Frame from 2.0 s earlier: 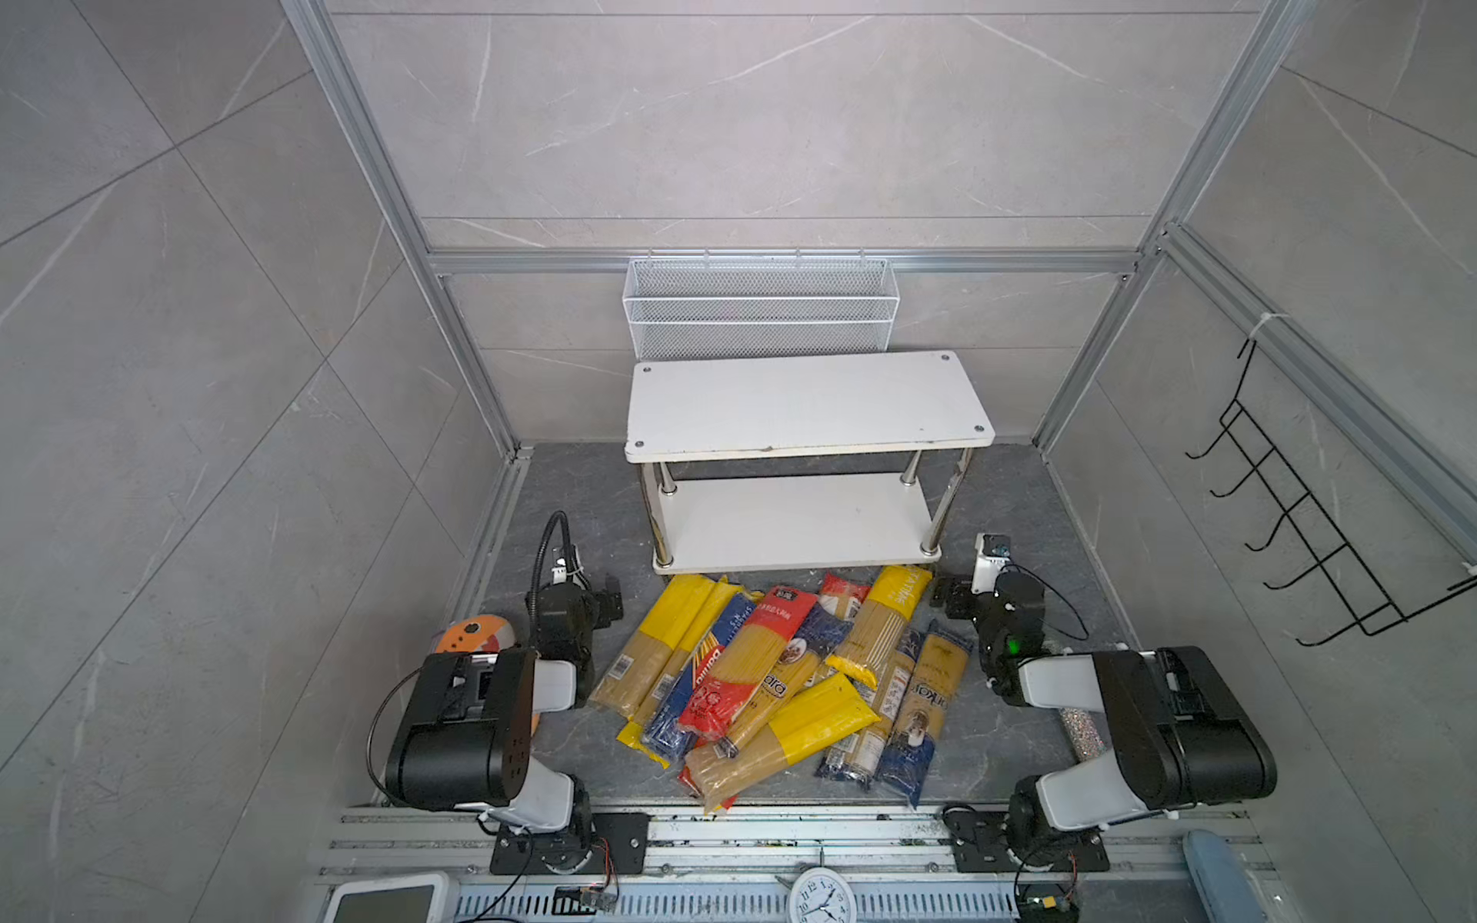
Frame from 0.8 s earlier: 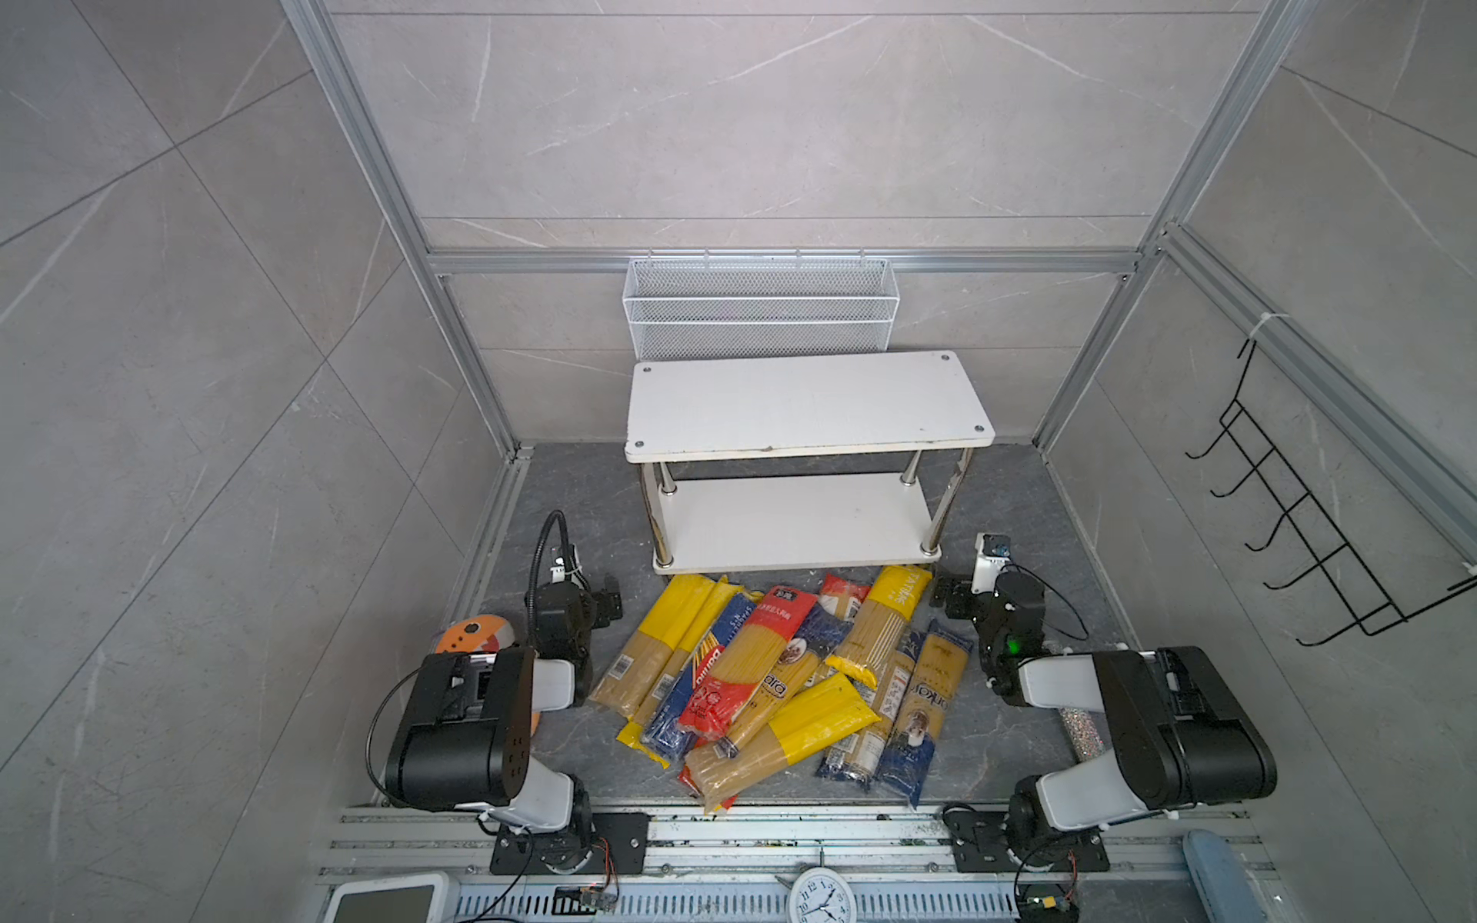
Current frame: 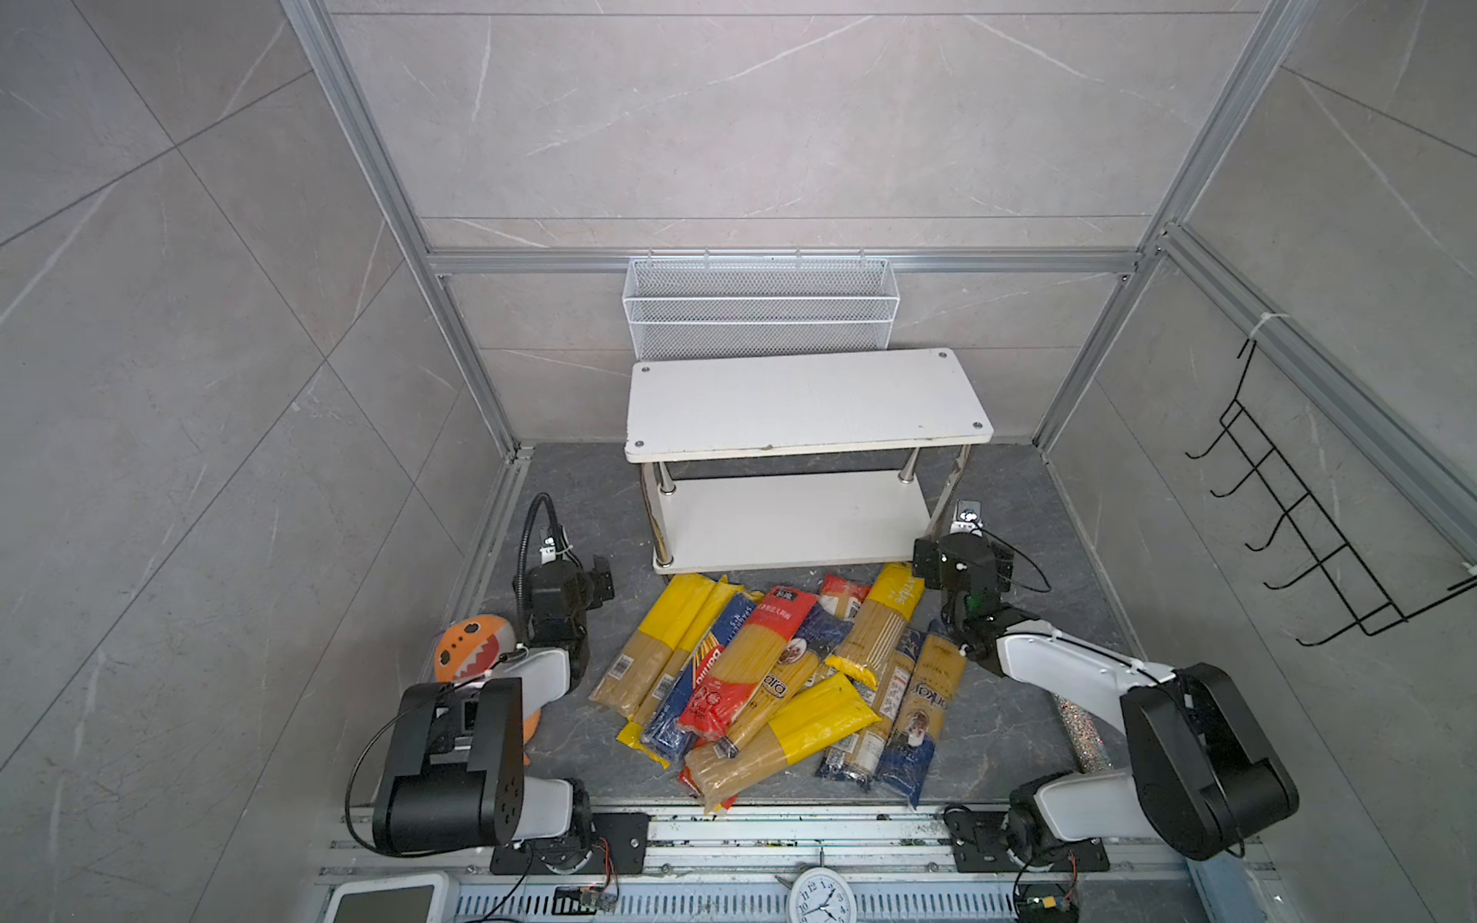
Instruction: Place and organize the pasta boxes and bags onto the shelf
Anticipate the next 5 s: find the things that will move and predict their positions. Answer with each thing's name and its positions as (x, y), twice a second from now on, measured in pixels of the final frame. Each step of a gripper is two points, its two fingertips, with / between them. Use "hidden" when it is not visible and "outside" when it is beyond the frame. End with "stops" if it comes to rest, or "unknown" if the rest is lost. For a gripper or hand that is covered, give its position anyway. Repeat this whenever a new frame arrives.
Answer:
left gripper: (609, 584)/(600, 565) (669, 591)/(660, 571) (703, 645)/(694, 622) (718, 694)/(709, 667) (724, 710)/(717, 678) (730, 726)/(725, 690) (735, 735)/(713, 706) (738, 740)/(699, 719) (732, 738)/(697, 718) (724, 734)/(695, 718) (703, 739)/(681, 723)
right gripper: (916, 570)/(921, 547) (932, 583)/(936, 558) (930, 606)/(936, 579) (922, 619)/(928, 588) (913, 625)/(919, 594) (904, 631)/(909, 599) stops

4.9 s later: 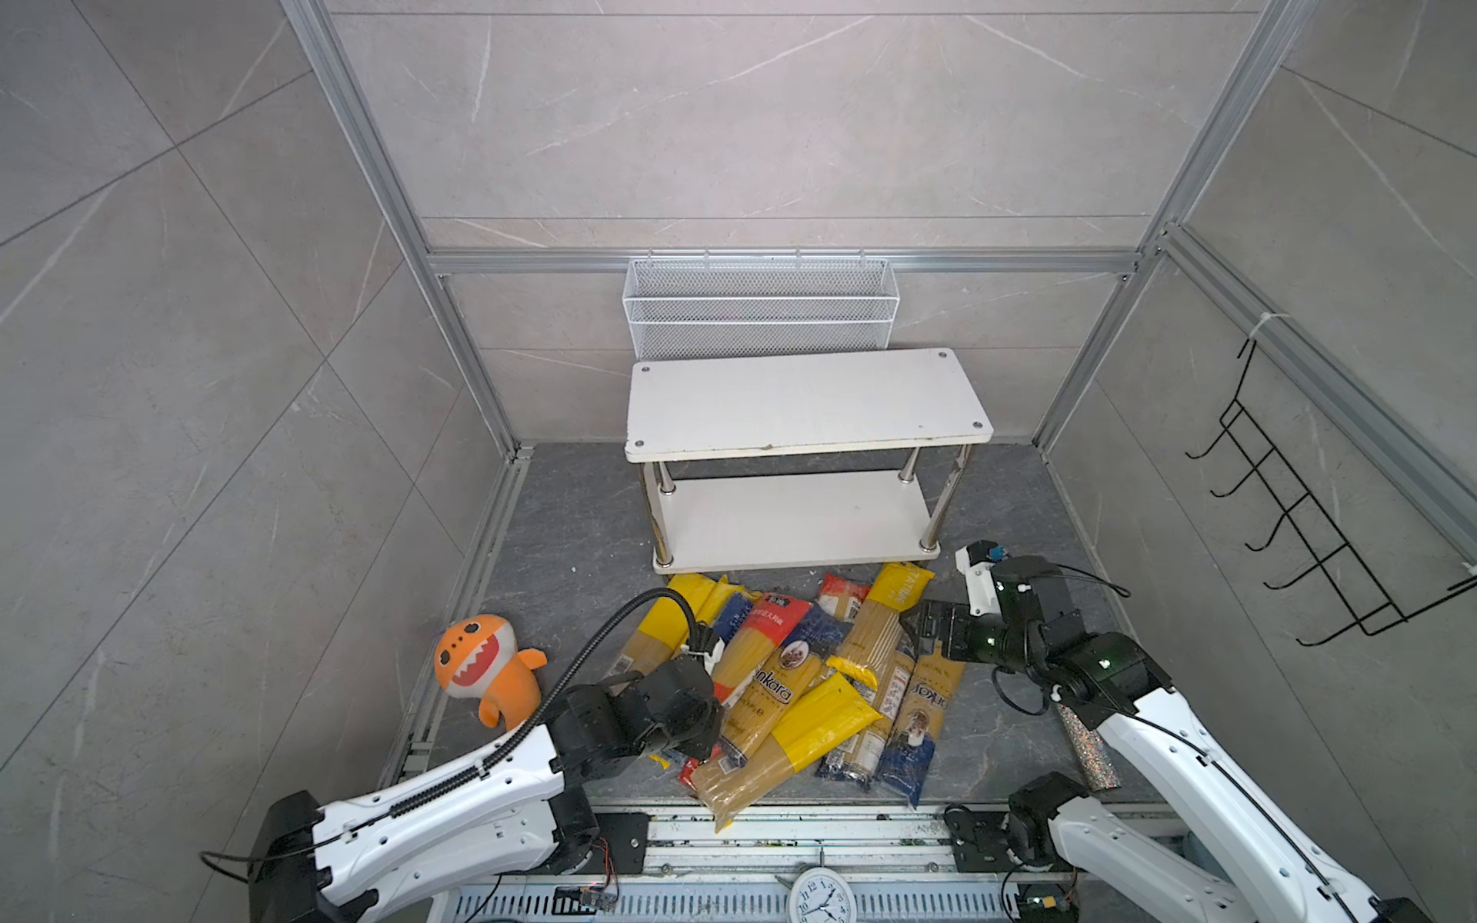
red spaghetti bag: (738, 667) (724, 647) (712, 624) (725, 617) (749, 515) (727, 422) (670, 363) (675, 382) (680, 400) stops
left gripper: (706, 743)/(683, 727) (690, 723)/(671, 709) (668, 706)/(651, 688) (665, 700)/(650, 681) (703, 608)/(686, 594) (707, 508)/(686, 499) (681, 427)/(661, 422) (689, 429)/(668, 424) (697, 437)/(669, 432) (690, 464)/(673, 436) (697, 583)/(694, 543)
right gripper: (905, 641)/(909, 609) (913, 633)/(913, 603) (920, 622)/(920, 592) (923, 613)/(923, 579) (926, 613)/(925, 577) (921, 606)/(918, 570) (909, 593)/(904, 558) (903, 591)/(899, 556) (902, 594)/(898, 560) (906, 599)/(901, 564) (911, 617)/(906, 582)

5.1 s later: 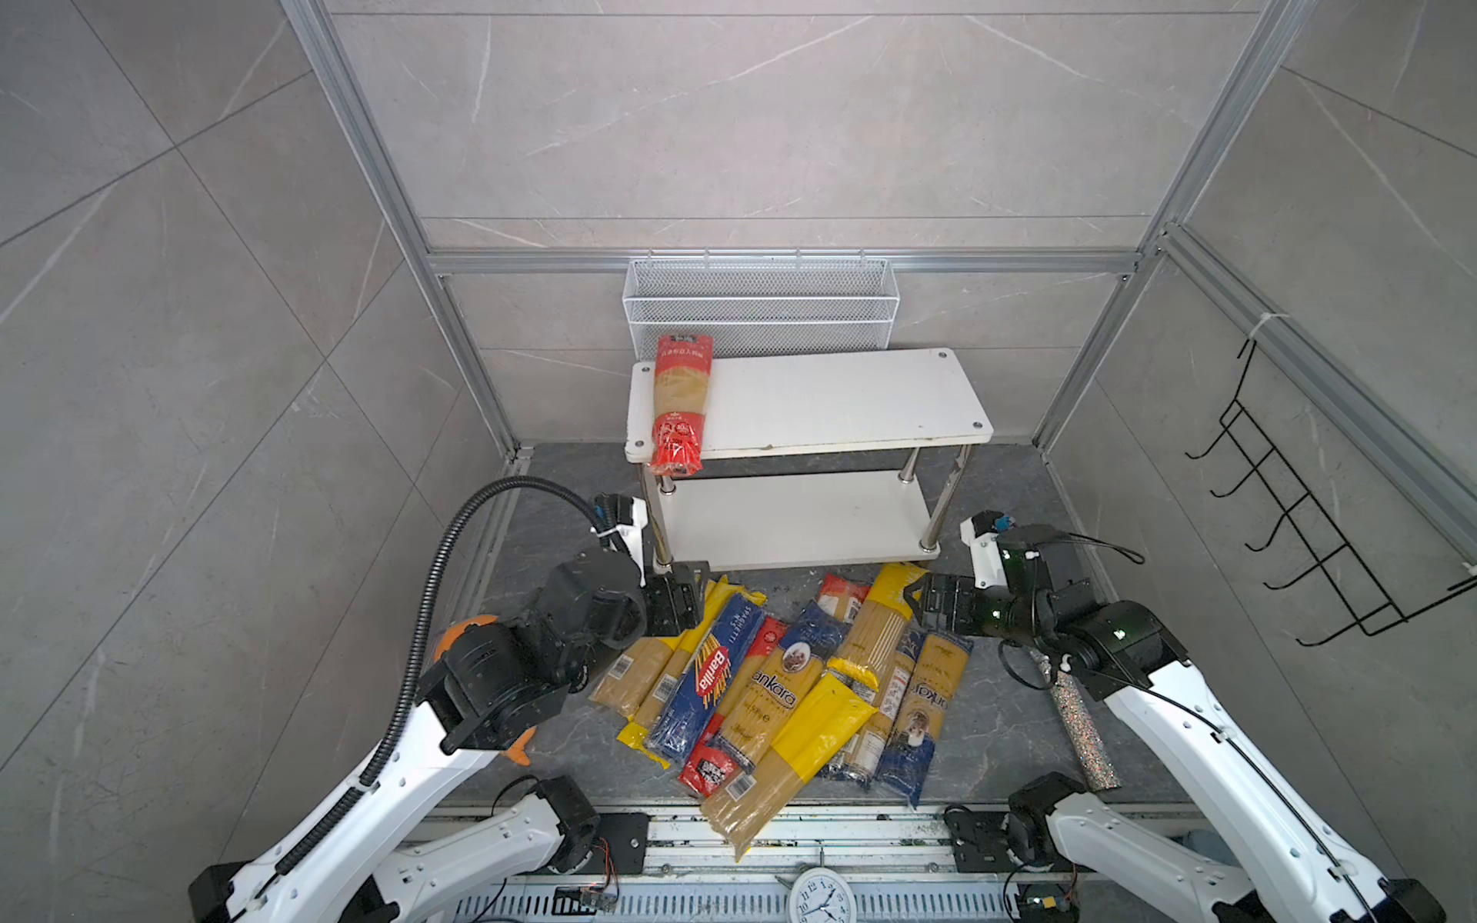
yellow and clear spaghetti bag: (787, 761) (787, 761) (787, 761) (787, 761) (787, 761) (785, 747) (776, 726) (759, 690) (785, 645) (810, 601) (826, 480)
navy-ended Ankara spaghetti bag: (775, 685) (775, 685) (775, 685) (775, 685) (775, 685) (766, 669) (766, 661) (771, 653) stops
left gripper: (699, 611)/(699, 570) (736, 715)/(734, 676) (771, 791)/(764, 752) (771, 815)/(745, 778) (782, 797)/(747, 768) (781, 781)/(750, 761) (773, 762)/(742, 745) (762, 729)/(729, 715) (776, 700)/(747, 685) (791, 671)/(764, 655) (808, 570)/(780, 558)

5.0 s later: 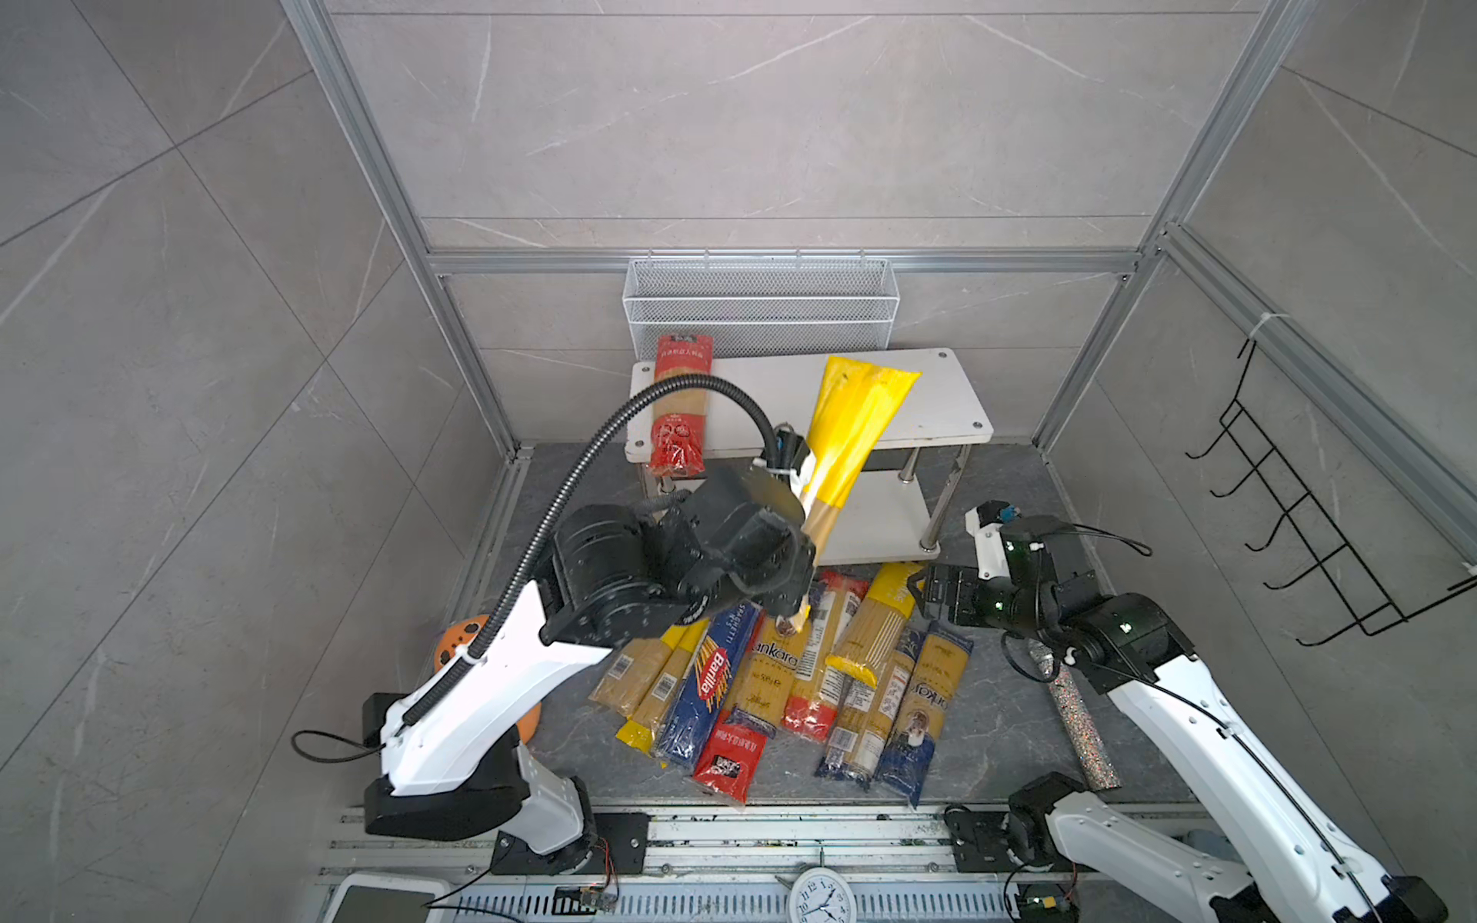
yellow and clear spaghetti bag: (826, 480) (777, 383) (767, 374) (755, 381) (756, 406) stops
left gripper: (808, 570)/(780, 558) (786, 460)/(755, 452) (781, 438)/(747, 431) (773, 434)/(736, 428) (778, 436)/(736, 430) (819, 501)/(794, 478) (713, 671)/(699, 644) (690, 713)/(676, 681) (667, 713)/(662, 674) stops
right gripper: (916, 611)/(914, 577) (917, 604)/(914, 569) (912, 600)/(910, 566) (911, 598)/(909, 564) (915, 599)/(912, 565) (921, 605)/(919, 570) (893, 651)/(891, 616) (815, 681)/(815, 644) (755, 671)/(759, 630) (743, 665)/(759, 625) (768, 662)/(796, 653)

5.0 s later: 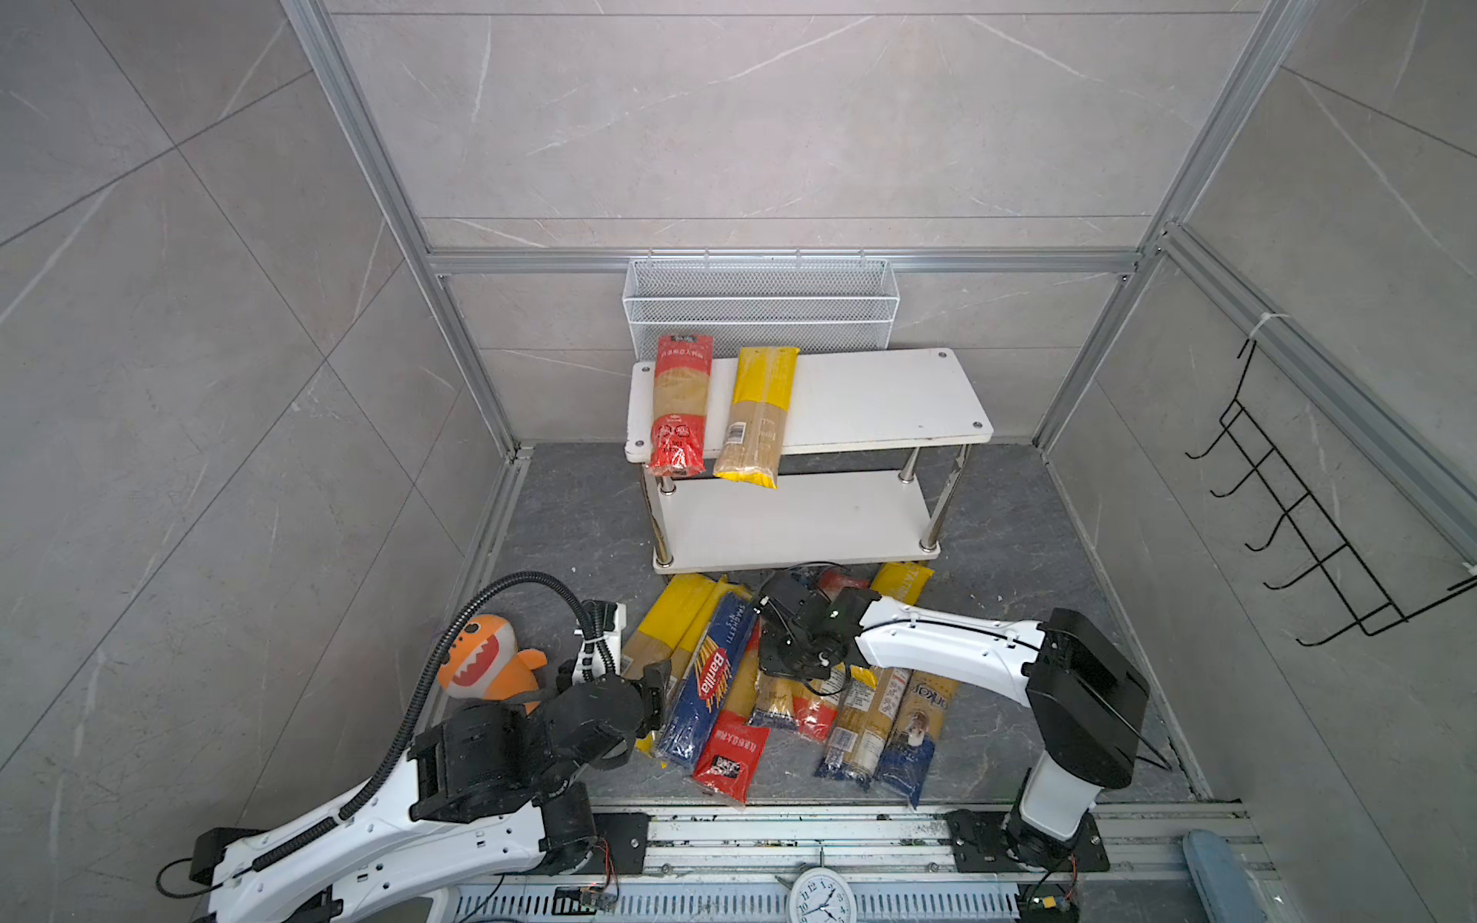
yellow and clear spaghetti bag: (757, 415) (757, 415) (757, 415) (757, 415) (757, 415) (757, 415) (756, 415) (750, 415) (727, 413) stops
navy-ended Ankara spaghetti bag: (789, 651) (812, 678) (868, 678) (872, 599) (863, 499) (854, 399) (833, 405) (815, 408) (777, 403) stops
left gripper: (658, 720)/(653, 681) (669, 720)/(665, 685) (700, 695)/(697, 656) (696, 689)/(696, 646) (684, 687)/(686, 640) (672, 685)/(676, 635) (668, 687)/(672, 635) (652, 696)/(655, 640) (635, 704)/(642, 646) (617, 712)/(626, 652) (623, 708)/(635, 648)
right gripper: (768, 662)/(796, 653) (803, 690)/(826, 678) (865, 698)/(874, 676) (866, 621)/(875, 599) (853, 523)/(863, 503) (840, 425)/(852, 406) (820, 421)/(834, 403) (804, 417)/(817, 398) (765, 414)/(778, 394) (749, 412)/(762, 390) (759, 422)/(764, 388)

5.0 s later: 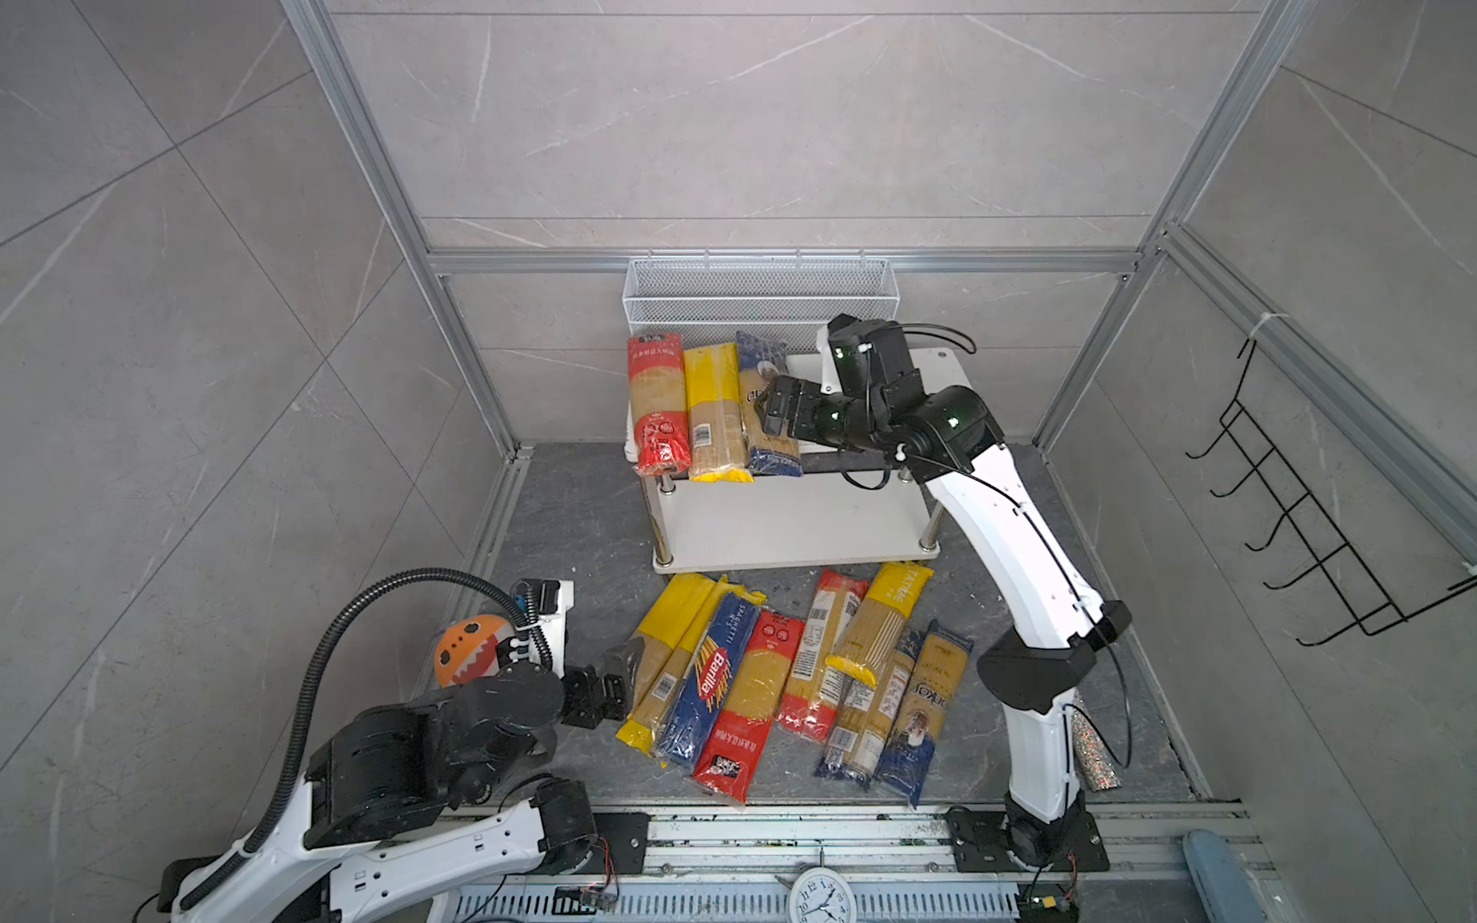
yellow-ended spaghetti bag: (879, 623) (879, 623) (879, 623) (879, 623) (877, 622) (875, 626) (877, 635) (886, 651) (879, 655) (884, 651) (903, 655)
left gripper: (623, 708)/(635, 648) (679, 704)/(681, 655) (755, 711)/(764, 665) (789, 715)/(796, 675) (789, 716)/(796, 677) (789, 719)/(794, 680) (787, 715)/(794, 674) (755, 711)/(771, 660) (748, 713)/(759, 662) (748, 707)/(759, 656) (746, 700)/(759, 649)
right gripper: (759, 422)/(764, 388) (849, 579)/(852, 545) (859, 658)/(863, 611) (837, 643)/(854, 614) (841, 637)/(874, 621) (853, 639)/(883, 629) (863, 651)/(891, 641) (875, 667)/(895, 655) (868, 669)/(889, 658) (874, 661)/(893, 647) (896, 669)/(913, 653)

